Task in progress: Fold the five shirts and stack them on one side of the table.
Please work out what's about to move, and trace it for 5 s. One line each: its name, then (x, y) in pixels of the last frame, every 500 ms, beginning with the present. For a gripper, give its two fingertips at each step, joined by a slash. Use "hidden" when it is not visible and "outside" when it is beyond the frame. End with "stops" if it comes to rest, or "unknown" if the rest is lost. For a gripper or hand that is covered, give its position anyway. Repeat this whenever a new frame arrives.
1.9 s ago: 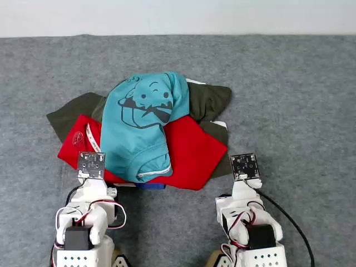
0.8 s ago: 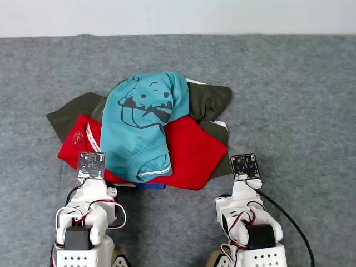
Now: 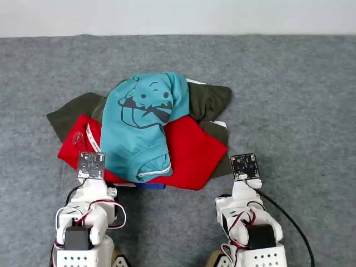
teal printed shirt: (142, 123) (142, 123) (142, 123) (142, 123) (142, 123) (143, 122) (145, 120) (145, 117) (104, 106) (24, 132) (7, 156)
left gripper: (98, 186)/(95, 186) (98, 185)/(95, 185) (95, 161)/(89, 161) (87, 145)/(78, 143) (108, 135)/(92, 127) (128, 136)/(112, 126) (135, 140)/(125, 134) (140, 142)/(135, 140) (92, 116)/(87, 113) outside outside

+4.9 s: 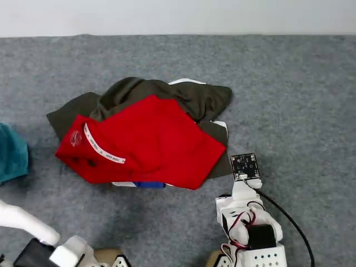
teal printed shirt: (7, 153) (11, 171) (14, 185) stops
red shirt: (144, 145) (144, 145) (144, 145) (141, 145) (125, 143) (84, 149) (44, 155) (26, 159) stops
dark olive shirt: (145, 125) (145, 125) (145, 125) (145, 125) (143, 124) (141, 123) (140, 122) (139, 121) (139, 121) (130, 123) (82, 139)
left gripper: outside outside (152, 149)/(128, 136) (149, 148)/(136, 141) (133, 140)/(128, 137) outside outside outside (113, 133)/(96, 127) (122, 132)/(117, 130) outside

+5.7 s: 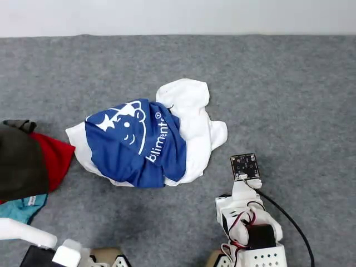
red shirt: (25, 160) (22, 164) (19, 168) (16, 172) (16, 172) hidden (16, 172) (16, 172) (16, 172) hidden hidden
dark olive shirt: (16, 161) (26, 160) (36, 158) (46, 157) (43, 159) stops
blue shirt with white logo: (137, 144) (137, 144) (137, 144) (137, 144) (137, 144) (137, 144) (138, 145) (135, 139) (36, 111) (3, 127) hidden
left gripper: outside outside outside (17, 140)/(10, 142) outside (62, 120)/(38, 121) (152, 142)/(131, 132) (132, 135)/(127, 132) (23, 114)/(18, 114) outside (73, 129)/(50, 129)

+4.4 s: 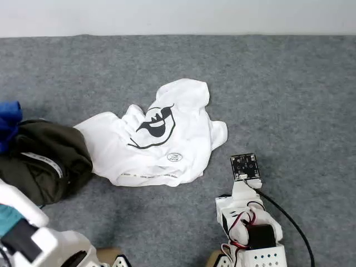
white printed shirt: (157, 139) (157, 139) (157, 139) (157, 139) (157, 139) (156, 137) (142, 130) (123, 130) stops
left gripper: outside (47, 123)/(23, 127) (178, 149)/(157, 136) (197, 156)/(175, 140) (202, 164)/(183, 147) (189, 151)/(182, 145) (139, 128)/(134, 125) (79, 140)/(73, 139) (97, 119)/(76, 118) (143, 138)/(123, 127) (140, 132)/(118, 121)
right gripper: (240, 189)/(237, 190) (240, 189)/(237, 190) (240, 189)/(237, 190) (240, 189)/(237, 190) (240, 189)/(237, 190) (240, 189)/(237, 190) (256, 185)/(253, 185) (273, 196)/(269, 196) (284, 199)/(280, 199) stops

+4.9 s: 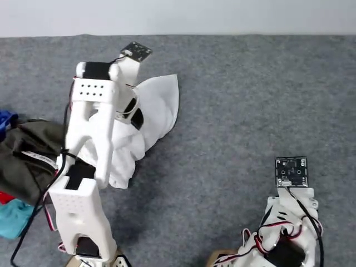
white printed shirt: (125, 130) (125, 130) (125, 130) (125, 129) (124, 135) (115, 148) (113, 152) (113, 152) (113, 152) (115, 152) (119, 151)
left gripper: (139, 129)/(117, 118) (141, 144)/(121, 131) (130, 128)/(125, 125) (126, 113)/(121, 110) (87, 151)/(81, 149) (70, 176)/(65, 176) (68, 182)/(63, 182) stops
right gripper: (286, 200)/(282, 200) (286, 200)/(282, 200) (286, 200)/(282, 200) (286, 200)/(282, 200) (288, 184)/(283, 184) (270, 145)/(264, 147) (216, 113)/(206, 117) (188, 105)/(175, 112) (169, 102)/(152, 111) (163, 101)/(147, 110) (177, 104)/(168, 109)

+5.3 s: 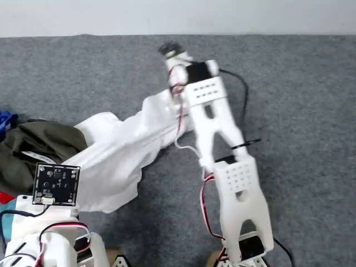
white printed shirt: (121, 150) (139, 154) (156, 159) (165, 160) (173, 161) (175, 161) stops
left gripper: (69, 182)/(64, 181) (82, 183)/(74, 181) (96, 185)/(83, 180) (98, 186)/(83, 180) (100, 187)/(82, 179) (101, 187)/(83, 179) (101, 187)/(83, 179) (100, 186)/(82, 178) (100, 181)/(81, 173) (104, 165)/(83, 155) (119, 159)/(99, 149)
right gripper: (186, 106)/(181, 108) (211, 133)/(201, 135) (236, 160)/(221, 162) (248, 161)/(230, 165) (260, 162)/(240, 168) (267, 162)/(240, 169) (264, 167)/(238, 174) (263, 157)/(248, 161) (264, 147)/(259, 148) (265, 151)/(260, 153) (264, 154)/(259, 155)

